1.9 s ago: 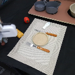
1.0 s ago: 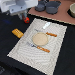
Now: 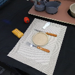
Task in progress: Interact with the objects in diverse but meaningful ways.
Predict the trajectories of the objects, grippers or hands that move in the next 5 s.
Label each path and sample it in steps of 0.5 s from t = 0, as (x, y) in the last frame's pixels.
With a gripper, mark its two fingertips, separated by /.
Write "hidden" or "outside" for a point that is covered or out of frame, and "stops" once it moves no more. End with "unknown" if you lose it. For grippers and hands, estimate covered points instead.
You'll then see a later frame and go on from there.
brown sausage: (36, 2) (37, 2) (39, 1) (40, 0) (40, 3) (40, 6) stops
gripper: (36, 2)/(38, 1) outside outside outside outside (40, 1)/outside (38, 1)/outside (35, 1)/outside (30, 5)/(36, 1) (25, 11)/(32, 7) (22, 15)/(30, 13)

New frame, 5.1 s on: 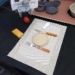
red tomato: (27, 20) (27, 20) (27, 20) (27, 20) (27, 20) (26, 20) (27, 14) (32, 5) (37, 1) (40, 0) (40, 1)
gripper: (21, 15)/(30, 13) (22, 17)/(31, 15) (23, 20)/(32, 19) (23, 22)/(31, 21) (24, 22)/(30, 22) (25, 22)/(29, 21) (24, 15)/(29, 14) (30, 7)/(35, 5) (36, 1)/outside (39, 0)/outside (37, 2)/outside

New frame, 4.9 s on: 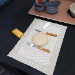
red tomato: (40, 1) hidden hidden hidden (39, 1) (39, 5) (41, 5) stops
gripper: (38, 2)/outside outside outside outside outside (37, 0)/outside (36, 1)/outside outside (29, 1)/outside (26, 7)/(34, 3) (20, 15)/(29, 10)

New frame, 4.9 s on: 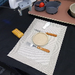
yellow bread with white stripes: (18, 33) (18, 33) (18, 33) (18, 33) (18, 33) (19, 33) (19, 33) (18, 32) (21, 27) (28, 23) (35, 23)
gripper: (22, 13)/(30, 9) (16, 21)/(24, 16) (15, 26)/(23, 20) (15, 30)/(24, 25) (15, 33)/(23, 28) (16, 36)/(23, 31) (18, 34)/(22, 31) (17, 34)/(22, 31) (20, 29)/(25, 26) (26, 24)/(32, 21) (33, 24)/(38, 20)

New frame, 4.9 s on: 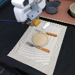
yellow bread with white stripes: (34, 22) (38, 27) (43, 32) (43, 36) (42, 38) stops
gripper: (32, 23)/(37, 19) (39, 28)/(43, 24) (44, 34)/(48, 29) (42, 38)/(46, 34) (41, 41)/(45, 36) (45, 40)/(51, 33) (46, 35)/(53, 28) (46, 31)/(51, 24) (45, 27)/(50, 20) (46, 24)/(50, 18) (46, 23)/(52, 18)

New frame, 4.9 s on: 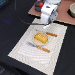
white toy fish: (47, 25) (47, 25) (47, 25) (47, 25) (47, 25) (47, 25) (46, 25) (47, 26) (48, 24) (52, 18) (49, 14)
gripper: (46, 23)/(51, 17) (45, 23)/(53, 19) (44, 23)/(53, 22) (44, 22)/(53, 24) (44, 22)/(52, 25) (44, 22)/(52, 25) (45, 23)/(52, 25) (47, 23)/(50, 24) (49, 22)/(52, 23) (53, 14)/(56, 15) (49, 11)/(53, 12)

